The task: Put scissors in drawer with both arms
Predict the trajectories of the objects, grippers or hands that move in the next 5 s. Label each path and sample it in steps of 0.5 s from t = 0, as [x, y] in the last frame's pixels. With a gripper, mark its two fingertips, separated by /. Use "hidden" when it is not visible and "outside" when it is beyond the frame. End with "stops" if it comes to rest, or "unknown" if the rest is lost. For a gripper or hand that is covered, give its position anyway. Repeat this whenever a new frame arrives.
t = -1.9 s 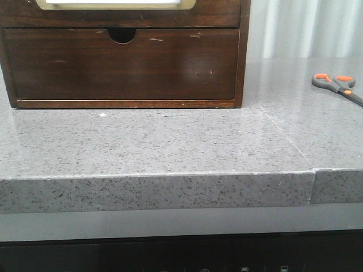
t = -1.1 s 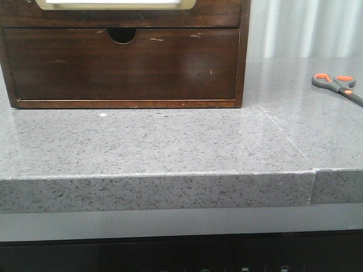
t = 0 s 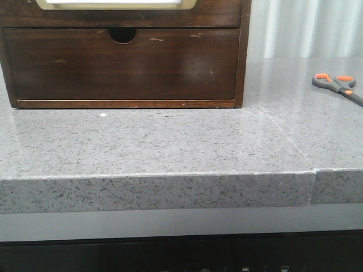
wooden drawer with white handle: [120, 11] [120, 11] [120, 11] [120, 11] [120, 11] [120, 11] [120, 11] [121, 12] [130, 17] [136, 22] [137, 23]
left gripper: outside outside outside outside outside [44, 26]/[40, 0] [64, 21]/[61, 0] [65, 14]/[63, 0] [33, 18]/[32, 0] outside outside

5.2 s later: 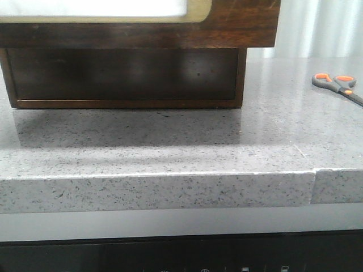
grey and orange scissors: [339, 87] [339, 87] [339, 87] [339, 87] [339, 87] [339, 87] [339, 86] [339, 83] [343, 54] hidden hidden
right gripper: outside outside outside outside outside outside [347, 95]/[362, 97] [351, 93]/[362, 95] [357, 65]/[362, 67] outside outside

